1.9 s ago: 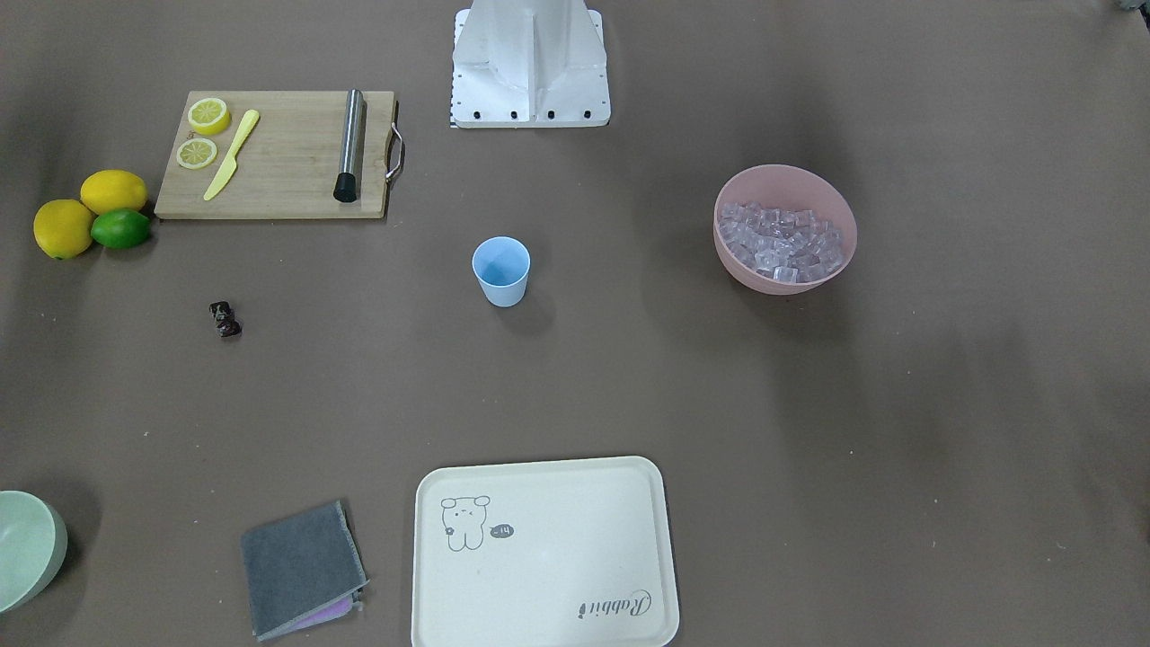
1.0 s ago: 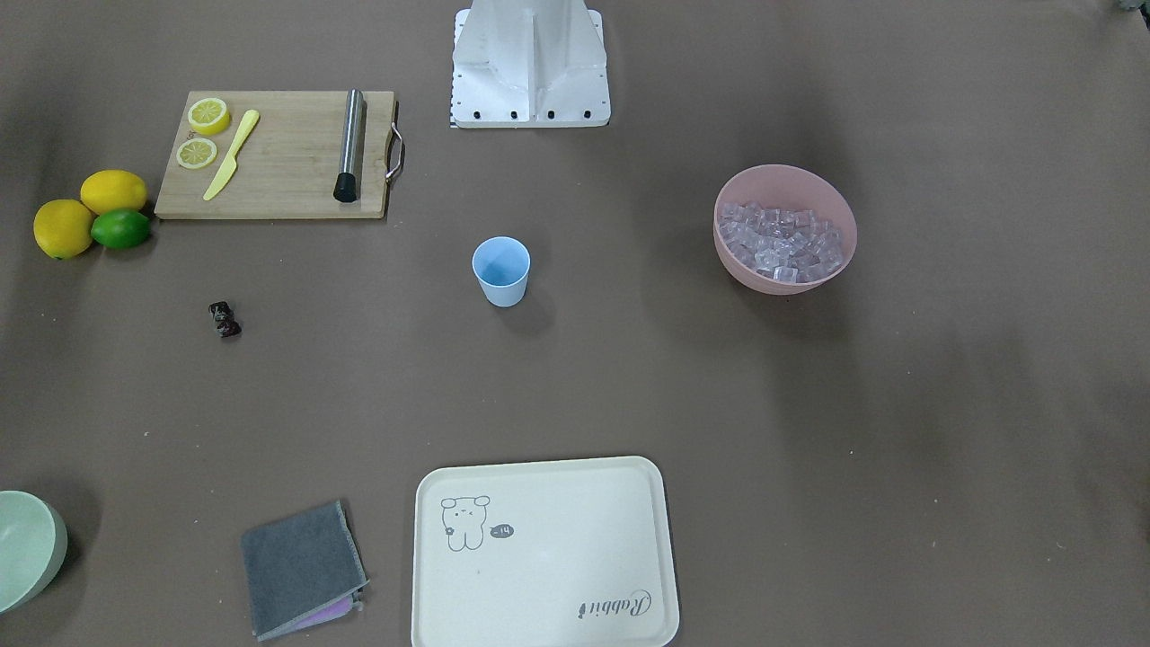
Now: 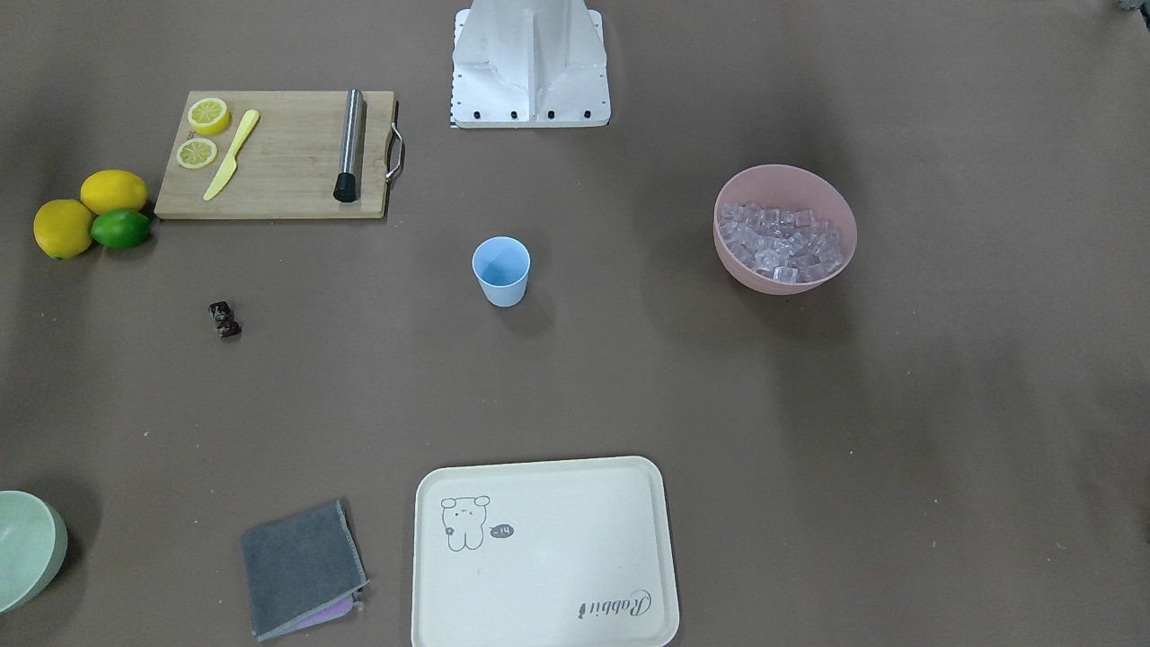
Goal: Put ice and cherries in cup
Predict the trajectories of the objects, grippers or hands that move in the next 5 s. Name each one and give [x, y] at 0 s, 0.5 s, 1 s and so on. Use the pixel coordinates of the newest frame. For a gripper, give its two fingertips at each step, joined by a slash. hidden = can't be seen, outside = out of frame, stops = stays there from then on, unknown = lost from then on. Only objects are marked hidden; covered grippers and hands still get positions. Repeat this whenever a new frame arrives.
robot's left gripper: outside outside outside/[1120, 241] [1011, 272]/[947, 251] [868, 252]/[806, 238] [792, 251]/[727, 240] [791, 257]/[729, 238] [797, 271]/[738, 245] [814, 275]/[754, 249] [819, 283]/[758, 260] [806, 278]/[747, 254]

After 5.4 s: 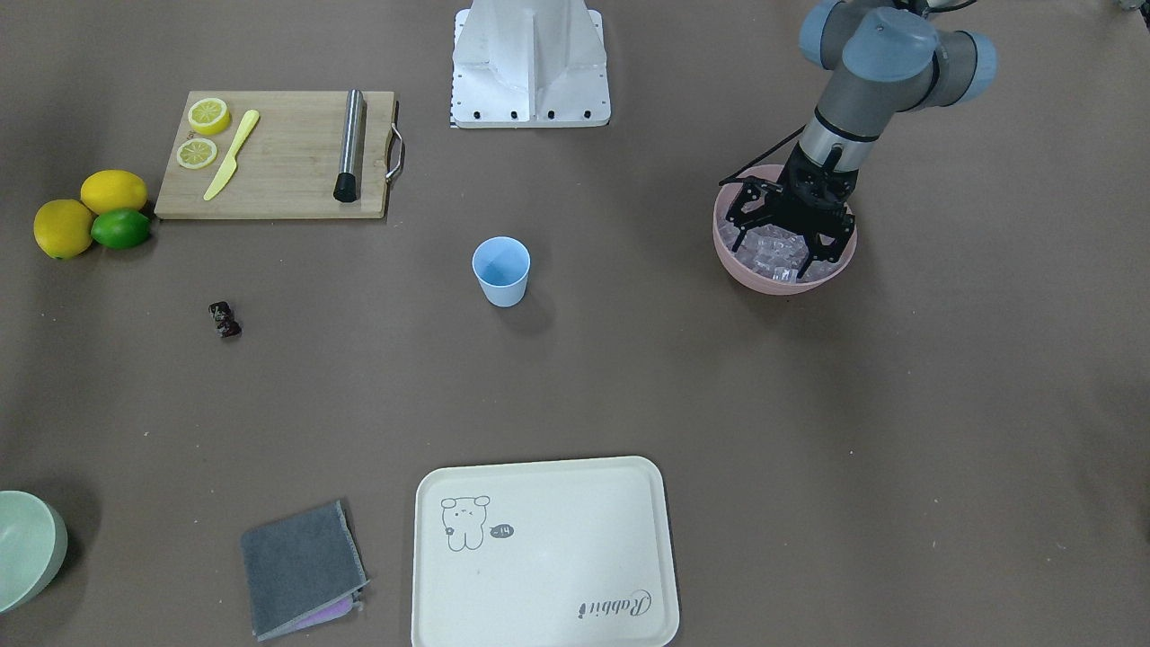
clear ice cube: [785, 241] [787, 242] [787, 243] [786, 243] [783, 244] [782, 244] [780, 244] [777, 243] [773, 240] [762, 234] [739, 223]
robot's left gripper: [796, 274]/[737, 250] [816, 264]/[758, 241] [816, 260]/[758, 238] [810, 265]/[752, 243] [802, 268]/[748, 247] [788, 267]/[753, 253] [784, 266]/[755, 254] [776, 262]/[760, 255] [773, 254]/[758, 247] [770, 244]/[755, 237] [741, 235]/[725, 227]

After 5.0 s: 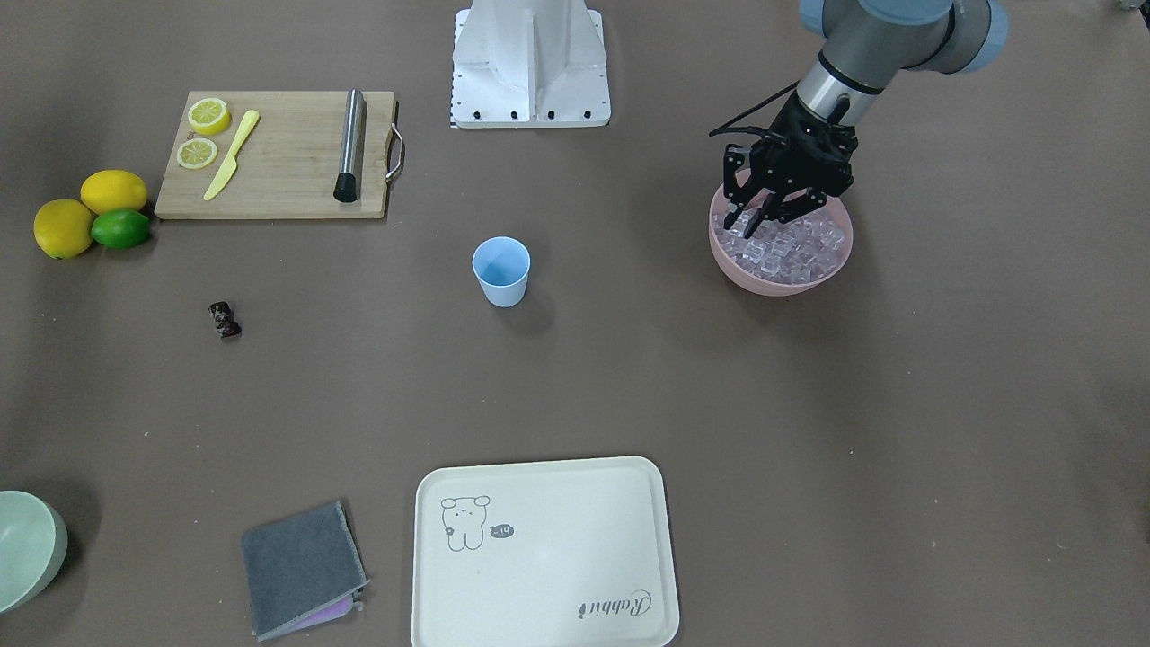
clear ice cube: [742, 223] [616, 233] [549, 247] [519, 263] [502, 277] stops
robot's left gripper: [743, 235]/[728, 228] [622, 242]/[605, 236] [533, 246]/[516, 240] [507, 245]/[490, 240] [519, 240]/[477, 227] [563, 229]/[502, 208] [683, 212]/[620, 194] [762, 230]/[698, 212] [778, 241]/[724, 222] [779, 247]/[731, 228] [775, 253]/[737, 238]

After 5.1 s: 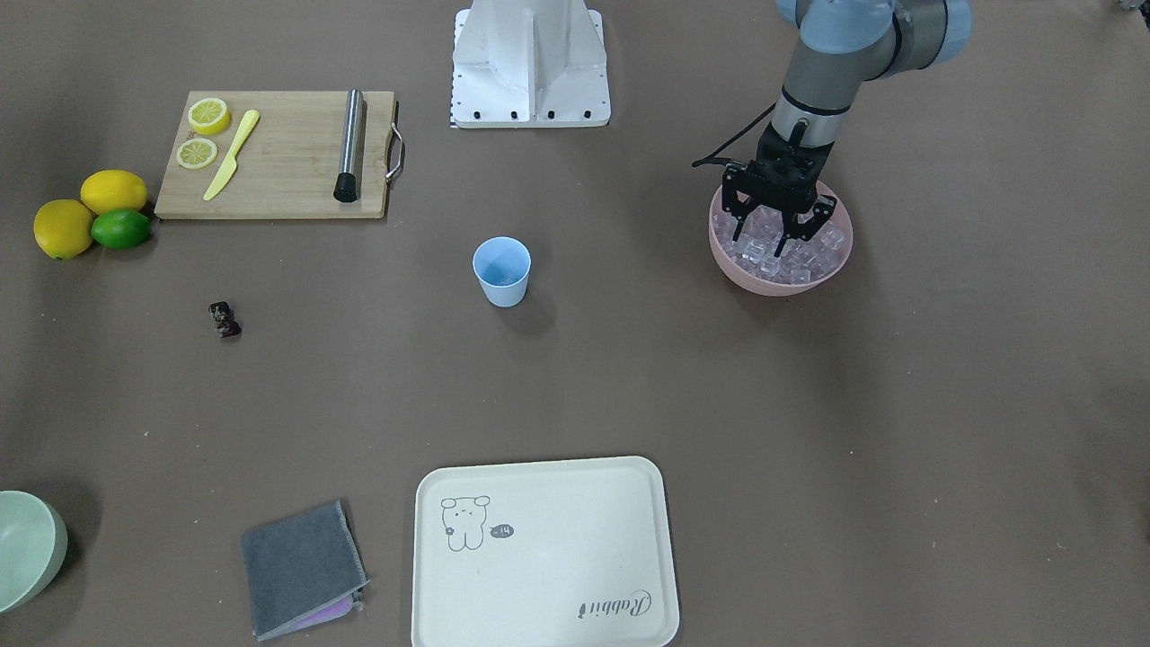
clear ice cube: [755, 248] [756, 249] [754, 248] [745, 242] [736, 236] [666, 237] [584, 239] [508, 242] [508, 256] [507, 269] [507, 275]
robot's left gripper: [776, 253]/[738, 239] [779, 260]/[741, 246] [775, 260]/[746, 249] [769, 257]/[752, 251] [750, 244]/[732, 237] [655, 254]/[637, 248] [571, 259]/[553, 254] [515, 245]/[496, 241] [503, 242]/[485, 239] [527, 240]/[471, 228] [576, 225]/[516, 209]

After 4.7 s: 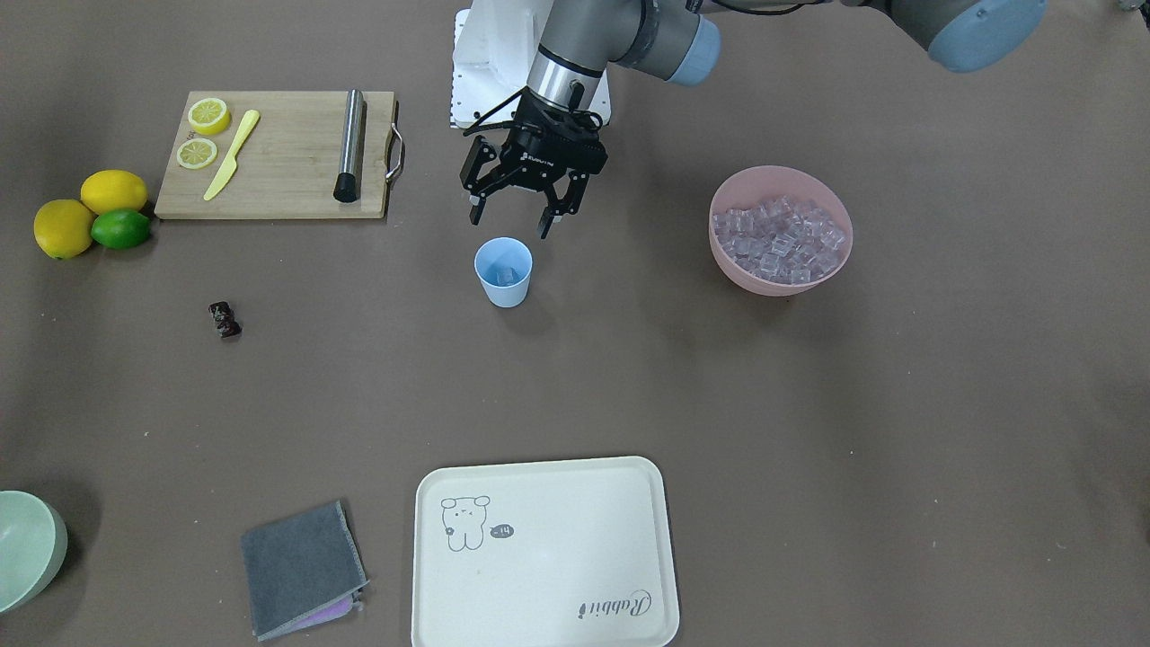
robot's left gripper: [538, 237]/[477, 223] [613, 218]/[553, 200] [724, 231]/[664, 218] [798, 247]/[738, 243] [823, 258]/[761, 261] [812, 262]/[753, 261] [812, 266]/[761, 262] [816, 268]/[766, 264] stops

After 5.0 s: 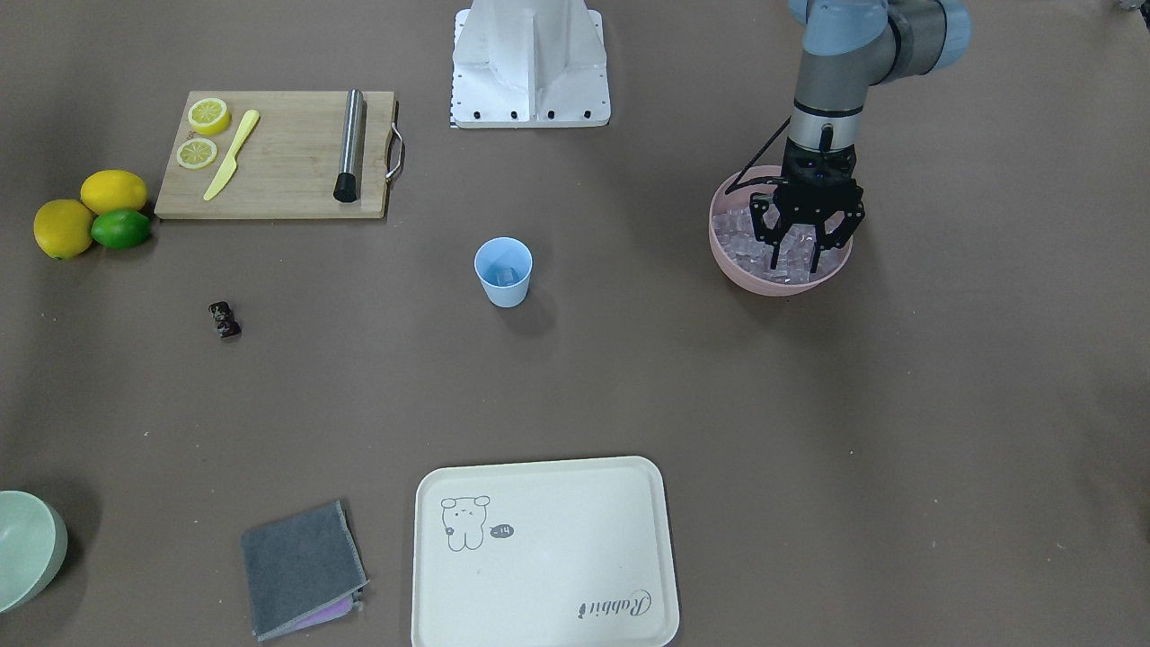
robot's left gripper: [810, 270]/[775, 266] [806, 266]/[767, 261] [805, 266]/[766, 261] [798, 268]/[769, 264] [785, 265]/[778, 265] [783, 259]/[779, 259] [845, 262]/[807, 259] [886, 248]/[821, 231] [866, 237]/[813, 209] [839, 230]/[801, 206] [835, 221]/[802, 200]

